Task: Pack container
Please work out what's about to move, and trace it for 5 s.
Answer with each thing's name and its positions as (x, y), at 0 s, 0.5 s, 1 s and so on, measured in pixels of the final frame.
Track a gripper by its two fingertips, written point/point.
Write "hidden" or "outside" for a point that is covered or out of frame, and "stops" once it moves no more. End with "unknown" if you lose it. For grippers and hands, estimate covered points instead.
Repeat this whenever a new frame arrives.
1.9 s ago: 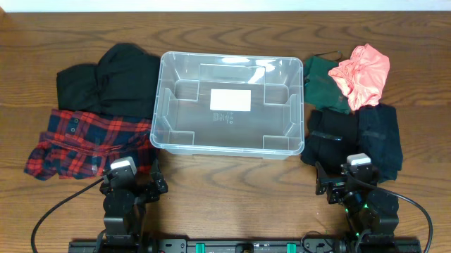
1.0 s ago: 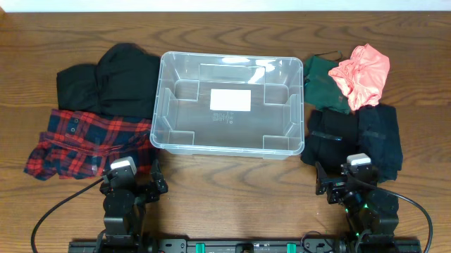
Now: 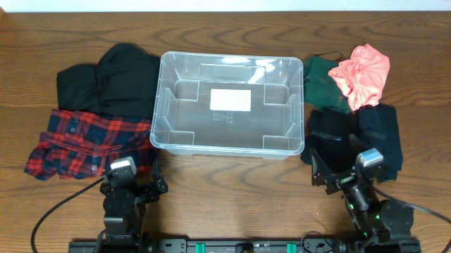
folded navy garment: (379, 141) (379, 141) (379, 141) (379, 141) (379, 140) (380, 137) (378, 108) (283, 65) (204, 93) (198, 115) (200, 115)
robot's right gripper: (312, 148)/(348, 136) (315, 115)/(351, 110) (384, 81)/(414, 98) (398, 119)/(421, 139) (381, 128)/(393, 138) (383, 135)/(384, 136) (381, 93)/(382, 93) (281, 59)/(282, 59) (204, 85)/(205, 85) (193, 100)/(209, 107) (267, 66)/(284, 71)

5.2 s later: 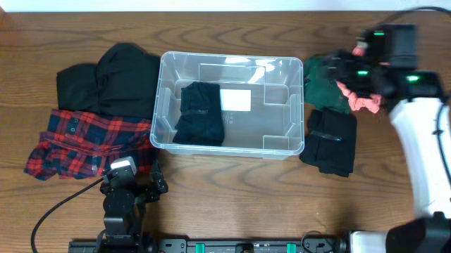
pink garment: (362, 77) (362, 77) (362, 77) (355, 81) (305, 86) (221, 91) (204, 110) (213, 113) (221, 112) stops
robot's right gripper: (327, 65)/(350, 78) (379, 81)/(398, 100) (364, 80)/(378, 93) (364, 90)/(365, 92) (324, 60)/(325, 60) (229, 85)/(229, 85) (210, 105)/(210, 105) (232, 110)/(234, 110) (230, 111)/(248, 106) (294, 56)/(326, 58) (335, 79)/(357, 93)

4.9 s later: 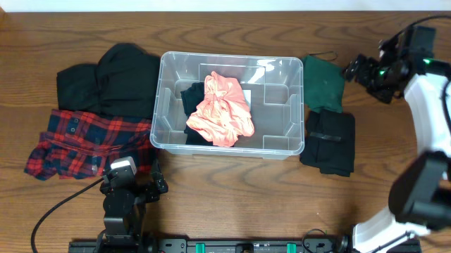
folded green garment: (323, 84) (323, 84) (321, 87) (304, 68) (249, 97) (259, 117) (262, 118) stops
small folded black garment: (329, 142) (329, 142) (328, 145) (328, 148) (328, 148) (328, 148) (328, 148) (328, 148) (306, 126) (284, 104) (261, 82)
robot's right gripper: (340, 74)/(365, 89) (325, 82)/(344, 96) (326, 89)/(328, 91) (308, 65)/(308, 65) (249, 89)/(249, 89) (262, 91)/(282, 95) (328, 86)/(360, 102) (349, 133)/(374, 156) (329, 144)/(338, 150) (339, 112)/(343, 114) (270, 83)/(273, 84)

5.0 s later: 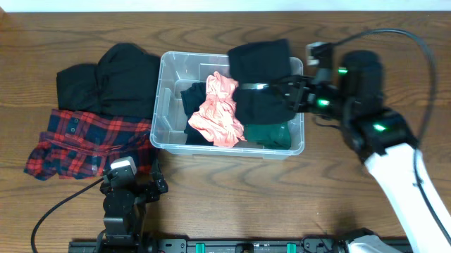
small folded black garment: (261, 82) (247, 104) (245, 108) stops
red plaid shirt: (94, 144) (94, 144) (94, 144) (94, 144) (94, 144) (94, 144) (94, 144) (94, 144) (96, 144) (102, 144) (78, 112)
robot's left gripper: (121, 169)/(155, 161) (121, 169)/(155, 161) (121, 169)/(155, 161) (116, 168)/(151, 159) (97, 156)/(134, 142) (82, 161)/(113, 134) (51, 196)/(62, 157) (68, 192)/(71, 159) (71, 169)/(74, 144) (79, 156)/(80, 151) (57, 116)/(58, 113)
robot's right gripper: (270, 83)/(273, 84) (244, 103)/(258, 109) (305, 72)/(329, 84) (373, 91)/(397, 118) stops

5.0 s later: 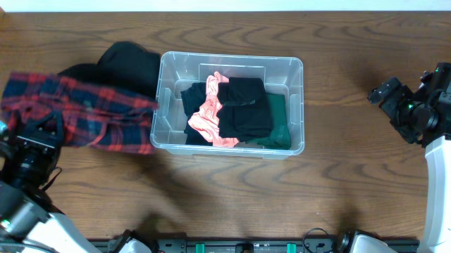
red plaid shirt: (78, 112) (129, 70) (204, 76) (234, 88) (232, 98) stops
large black garment: (111, 86) (111, 86) (111, 86) (111, 86) (111, 86) (111, 86) (111, 86) (112, 85) (114, 83) (107, 78) (113, 65)
robot's left gripper: (57, 116)/(58, 113) (112, 69)/(112, 67) (211, 59)/(213, 56) (218, 76)/(220, 73) (178, 105)/(199, 87) (89, 117)/(107, 87) (58, 137)/(64, 109) (68, 130)/(71, 105) (83, 119)/(83, 115) (71, 82)/(71, 81) (119, 40)/(119, 40)

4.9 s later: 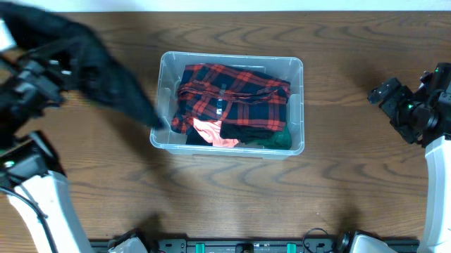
pink garment: (218, 112) (218, 112) (218, 112) (218, 112) (218, 112) (218, 112) (218, 112) (225, 106) (226, 105) (226, 105) (224, 108)
large black garment: (79, 59) (247, 91) (268, 59) (273, 46) (256, 93) (237, 102) (236, 102) (241, 98) (242, 97) (242, 97) (241, 102)
robot's left gripper: (88, 36)/(89, 36) (225, 46)/(225, 46) (268, 30)/(269, 30) (269, 18)/(269, 18) (257, 80)/(258, 80) (160, 106)/(187, 104) (186, 78)/(202, 79) (219, 111)/(221, 111) (218, 75)/(225, 77) (254, 77)/(261, 81) (253, 84)/(261, 88)

